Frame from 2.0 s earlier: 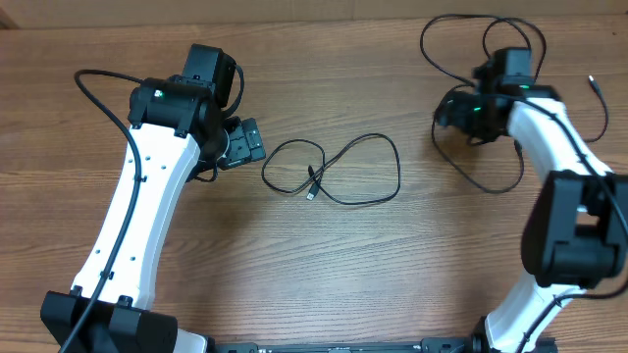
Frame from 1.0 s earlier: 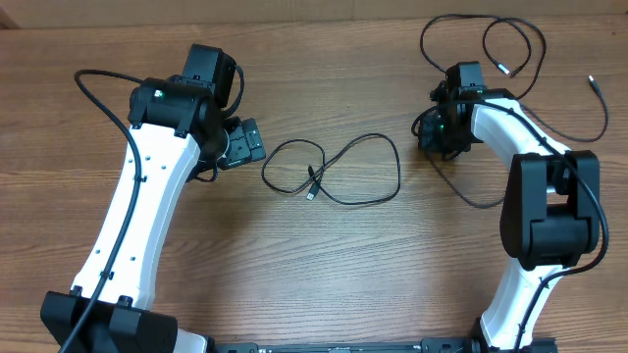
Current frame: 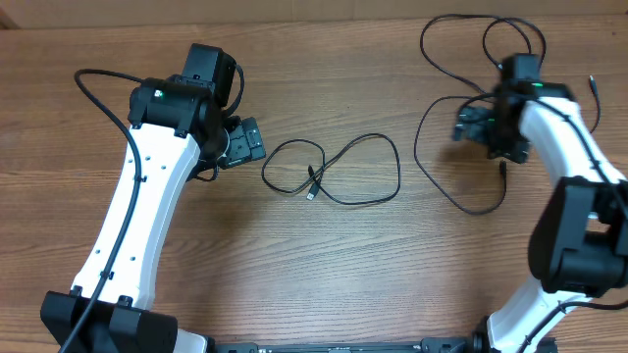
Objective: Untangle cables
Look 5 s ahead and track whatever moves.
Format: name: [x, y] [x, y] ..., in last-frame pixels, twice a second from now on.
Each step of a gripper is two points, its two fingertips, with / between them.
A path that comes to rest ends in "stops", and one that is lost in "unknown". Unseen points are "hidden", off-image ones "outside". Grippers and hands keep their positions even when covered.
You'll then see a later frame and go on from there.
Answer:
long black USB cable: [495, 140] [495, 140] [495, 140] [495, 140] [491, 135] [497, 122] [502, 110] [499, 120] stops
robot's right gripper: [456, 137]/[499, 152] [484, 165]/[523, 193] [479, 187]/[504, 209] [471, 190]/[491, 212] [479, 197]/[481, 200] [502, 163]/[502, 163] [512, 121]/[512, 121] [488, 113]/[531, 123] [428, 108]/[460, 112] [400, 125]/[424, 124] [413, 128]/[417, 127]

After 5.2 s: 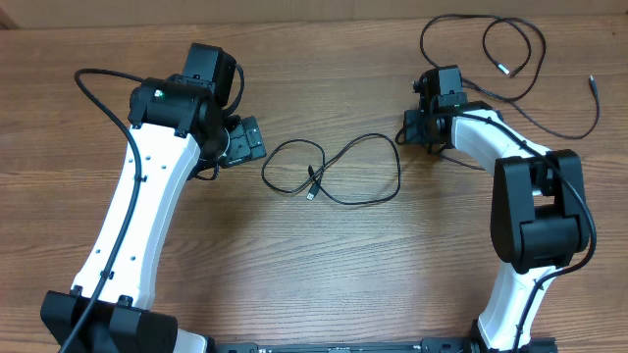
long black USB cable: [498, 122] [495, 133] [491, 147] [491, 148] [491, 148] [491, 148] [491, 146] [491, 143] [498, 133] [502, 121] [503, 122]
robot's right gripper: [415, 130]/[415, 130] [414, 147]/[414, 147] [417, 167]/[417, 167] [419, 159]/[433, 159] [468, 149]/[503, 172] [491, 181]/[509, 202] [491, 206]/[503, 223] [495, 209]/[495, 209] [513, 176]/[513, 176] [526, 130]/[526, 130] [512, 116]/[530, 118]

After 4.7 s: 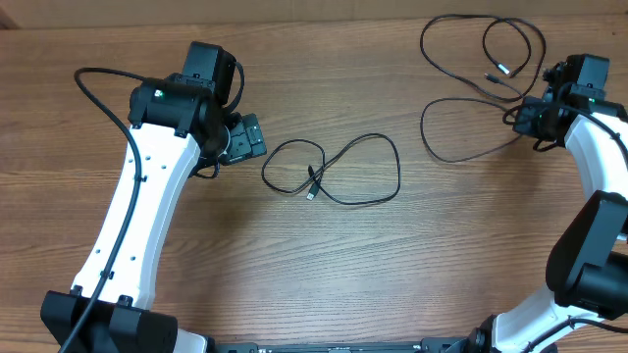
long black USB cable: [503, 116] [502, 126] [502, 126] [502, 126] [502, 126] [499, 133] [495, 144] [491, 151] stops
robot's right gripper: [527, 122]/[527, 122] [505, 115]/[535, 119] [476, 109]/[492, 118] [410, 116]/[439, 121] [414, 139]/[429, 141] [423, 149]/[423, 149] [413, 166]/[413, 166] [421, 164]/[440, 165] [485, 143]/[523, 170] [501, 176]/[535, 209] [499, 188]/[517, 206]

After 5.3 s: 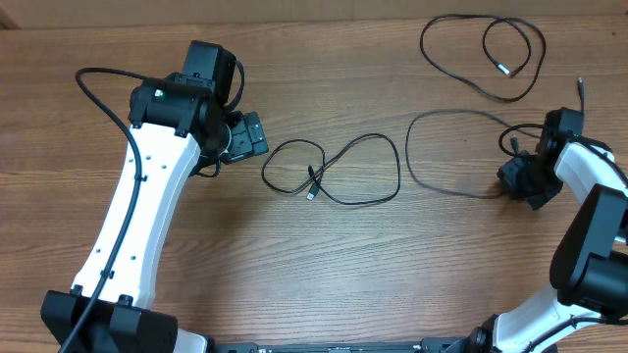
long black USB cable: [491, 142] [488, 134] [486, 127] stops
robot's right gripper: [509, 190]/[509, 190] [502, 169]/[502, 169] [495, 138]/[495, 138] [495, 127]/[507, 128] [482, 122]/[518, 135] [424, 134]/[451, 149] [410, 161]/[449, 178] [417, 151]/[448, 178] [440, 158]/[460, 186] [443, 165]/[457, 187] [445, 164]/[459, 186]

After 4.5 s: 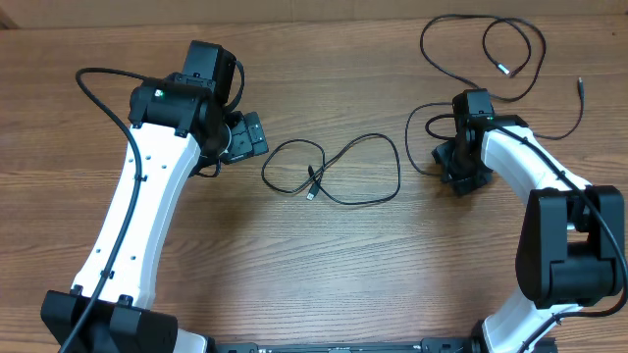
robot's right gripper: [443, 165]/[457, 187] [445, 164]/[459, 186] [445, 167]/[460, 189] [451, 172]/[457, 181] [453, 168]/[457, 174] [457, 167]/[457, 167] [462, 153]/[462, 153] [451, 137]/[472, 150] [425, 149]/[452, 169] [440, 153]/[462, 182] [443, 161]/[465, 189]

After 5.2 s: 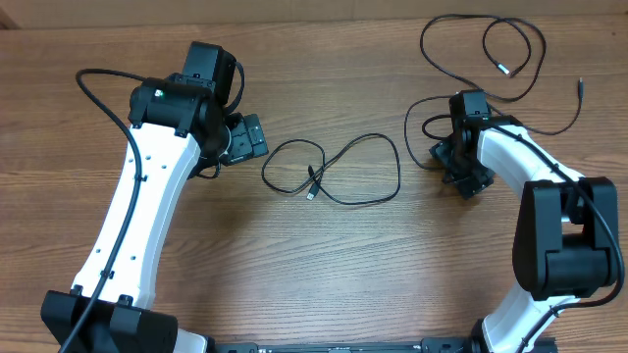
robot's right gripper: [444, 161]/[465, 188] [454, 168]/[459, 174] [455, 169]/[455, 169] [458, 153]/[458, 153] [452, 137]/[468, 150] [442, 131]/[477, 159] [430, 144]/[457, 168] [440, 171]/[440, 171] [439, 172]/[439, 172] [432, 162]/[432, 162] [435, 161]/[436, 161]

